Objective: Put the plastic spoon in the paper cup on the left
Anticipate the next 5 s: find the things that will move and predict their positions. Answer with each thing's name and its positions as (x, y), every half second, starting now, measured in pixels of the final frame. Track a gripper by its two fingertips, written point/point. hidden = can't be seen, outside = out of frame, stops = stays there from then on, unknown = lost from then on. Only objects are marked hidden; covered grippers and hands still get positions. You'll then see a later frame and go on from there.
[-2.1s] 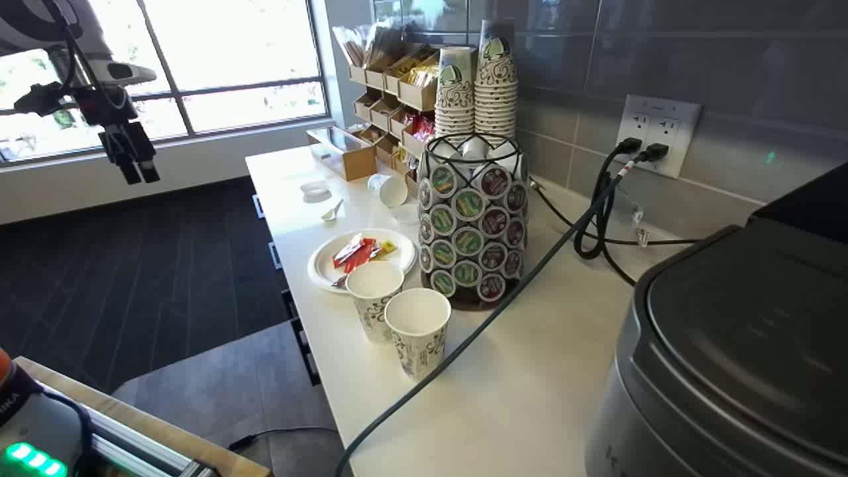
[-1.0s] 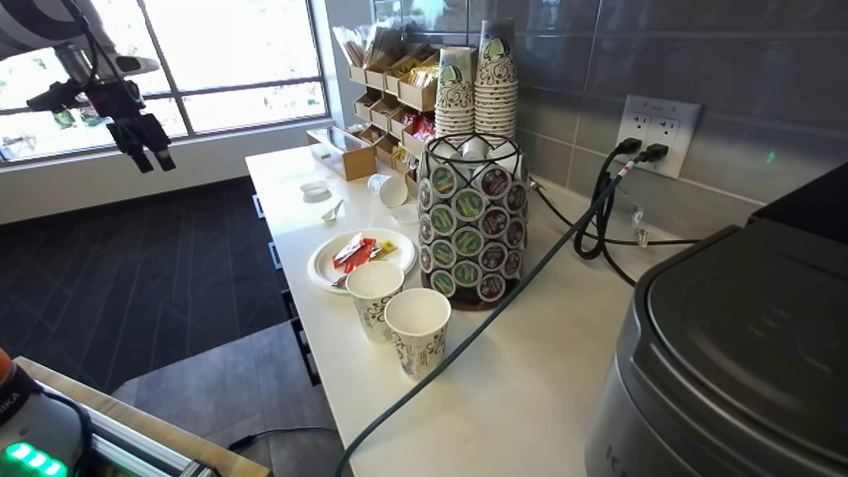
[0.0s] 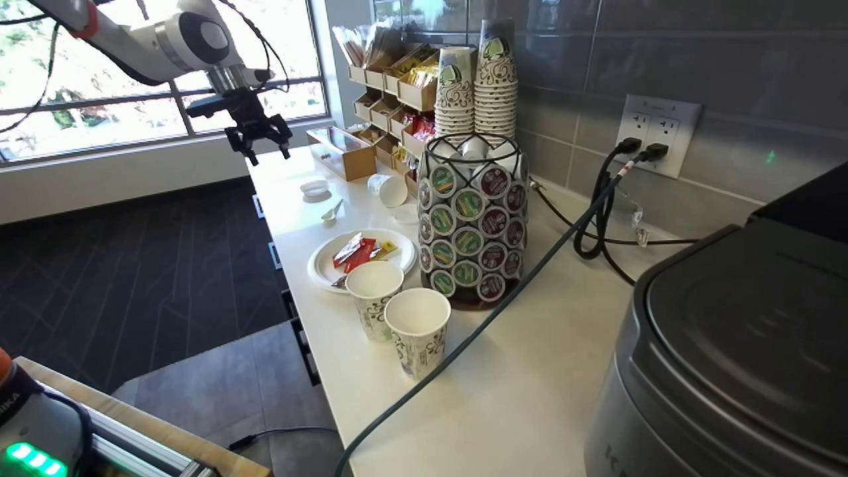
white plastic spoon: (333, 211) (333, 211) (333, 211) (333, 211) (333, 211) (333, 210) (333, 210) (332, 208) (327, 199) (327, 193) (326, 188)
gripper: (289, 158)/(260, 165) (299, 161)/(271, 168) (306, 162)/(278, 170) (319, 173)/(291, 182) (333, 182)/(305, 191) (343, 196)/(319, 202) (343, 204)/(335, 206) (338, 204)/(334, 205) (338, 194)/(333, 193) (349, 182)/(345, 181) (334, 178)/(329, 177)

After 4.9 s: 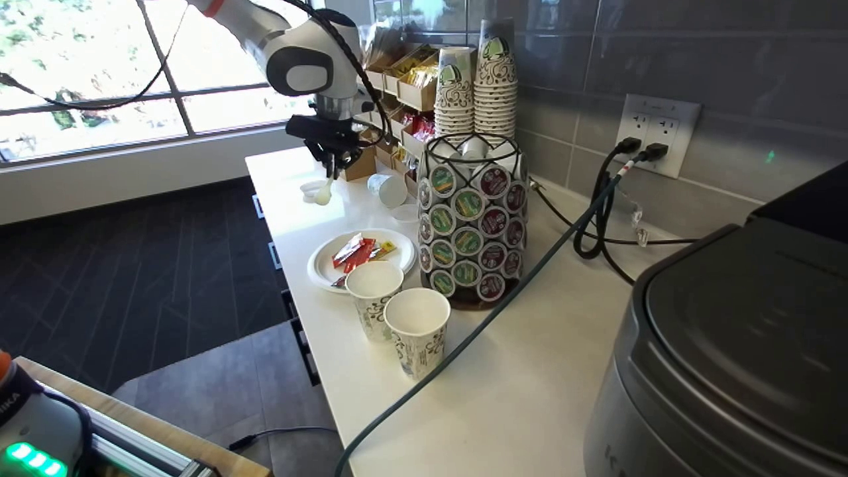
white plastic spoon: (326, 188) (326, 186) (326, 184) (341, 190) (370, 197) (383, 214) (393, 232) (394, 251) (392, 270) (389, 288) (383, 294)
gripper: (336, 178)/(332, 177) (329, 181)/(324, 179) (329, 191)/(323, 188) (348, 183)/(342, 179) (384, 189)/(379, 185) (393, 213)/(388, 209) (406, 226)/(402, 221) (408, 243)/(404, 238) (414, 257)/(396, 236) (415, 255)/(382, 222) (390, 265)/(351, 241)

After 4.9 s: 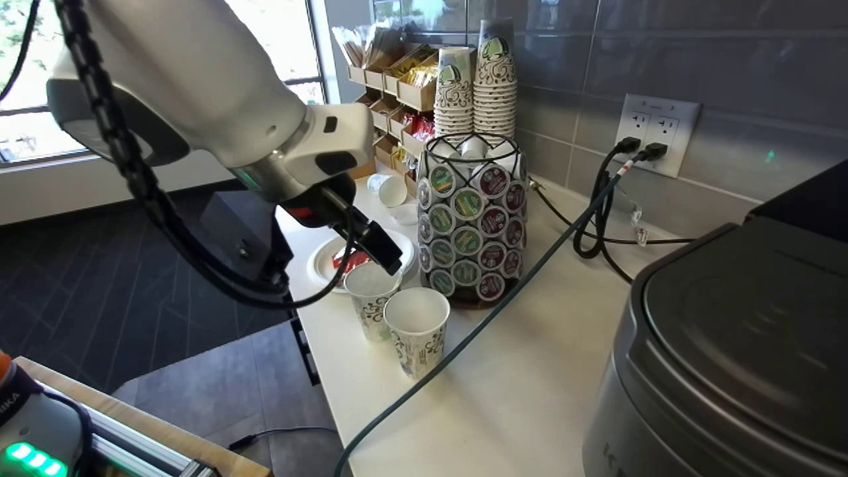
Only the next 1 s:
gripper: (395, 266)/(357, 239) (324, 193)/(274, 187) (238, 113)/(173, 113)

